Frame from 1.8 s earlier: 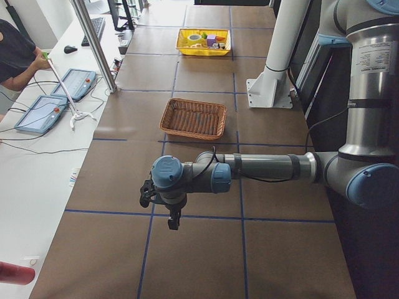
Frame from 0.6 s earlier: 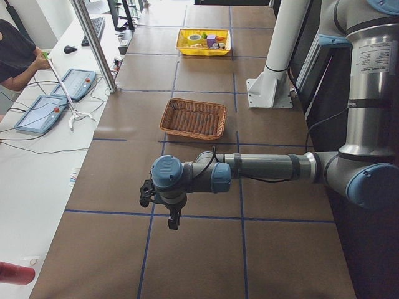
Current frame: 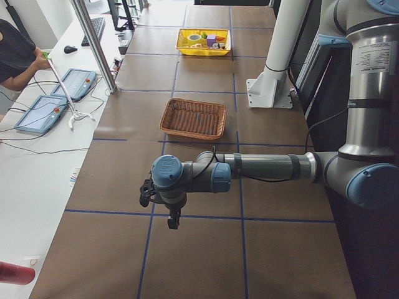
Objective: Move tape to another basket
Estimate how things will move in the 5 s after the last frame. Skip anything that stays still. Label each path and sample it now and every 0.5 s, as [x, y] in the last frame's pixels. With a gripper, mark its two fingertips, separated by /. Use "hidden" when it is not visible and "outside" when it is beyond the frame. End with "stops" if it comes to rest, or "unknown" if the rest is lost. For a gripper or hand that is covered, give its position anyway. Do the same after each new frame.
robot's right gripper: [202, 5]/[201, 2] [199, 4]/[198, 0] [193, 4]/[194, 0] [193, 13]/[194, 9] [194, 25]/[193, 21] [194, 34]/[193, 28] [193, 39]/[192, 33] [194, 41]/[193, 35] [194, 42]/[193, 36] [194, 40]/[194, 39] [194, 32]/[194, 31]

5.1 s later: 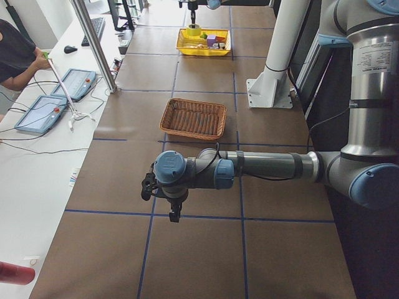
yellow tape roll: [194, 30] [188, 26] [183, 25] [184, 32] [190, 33] [200, 31] [209, 30] [218, 34] [228, 37] [230, 40] [231, 42]
robot's left gripper: [178, 216]/[182, 193] [175, 208]/[180, 185] [175, 172]/[180, 152] [183, 140]/[184, 121] [189, 115]/[187, 97] [197, 102]/[192, 83] [203, 77]/[197, 60] [213, 59]/[206, 43] [222, 51]/[214, 36] [229, 46]/[221, 32] [230, 44]/[222, 30]
robot's right gripper: [194, 30]/[193, 29] [188, 23]/[188, 23] [183, 26]/[183, 26] [184, 35]/[185, 36] [191, 39]/[192, 40] [200, 37]/[200, 39] [209, 36]/[210, 39] [224, 42]/[224, 44] [229, 44]/[229, 47] [230, 45]/[231, 48] [230, 50]/[231, 52]

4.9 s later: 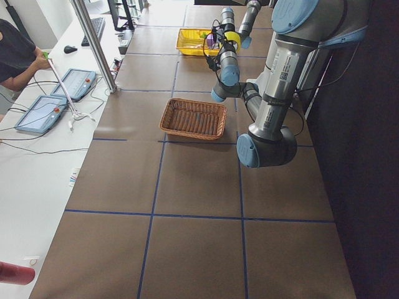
yellow tape roll: [231, 42] [232, 43] [233, 43] [233, 43] [232, 42] [229, 47] [222, 58] [215, 71] [209, 87] [203, 102] [200, 110]
robot's left gripper: [230, 44]/[222, 30] [230, 43]/[222, 30] [230, 42]/[223, 30] [229, 40]/[224, 32] [228, 38]/[226, 35] [229, 39]/[227, 36] [220, 50]/[219, 46] [210, 63]/[209, 59] [203, 77]/[203, 73] [200, 96]/[199, 93] [202, 110]/[202, 107]
robot's right gripper: [230, 49]/[231, 52] [232, 50]/[232, 53] [232, 51]/[232, 53] [232, 50]/[233, 55] [231, 44]/[232, 56] [230, 43]/[231, 56] [218, 41]/[219, 53] [196, 34]/[197, 41] [182, 32]/[183, 33] [180, 31]/[179, 26] [183, 22]/[180, 15]

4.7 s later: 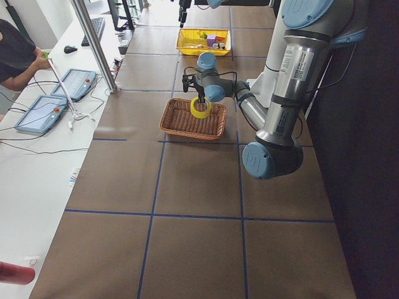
yellow tape roll: [201, 107] [199, 111] [198, 116] [197, 120] stops
robot's left gripper: [201, 102]/[200, 99] [201, 112]/[201, 109] [197, 115]/[197, 111] [191, 114]/[193, 104] [183, 125]/[187, 112] [183, 160]/[186, 143] [180, 202]/[184, 181] [184, 218]/[187, 196] [186, 224]/[188, 201] stops
robot's right gripper: [181, 29]/[180, 23] [184, 18]/[181, 12] [188, 10]/[184, 4] [193, 6]/[190, 1] [199, 3]/outside stops

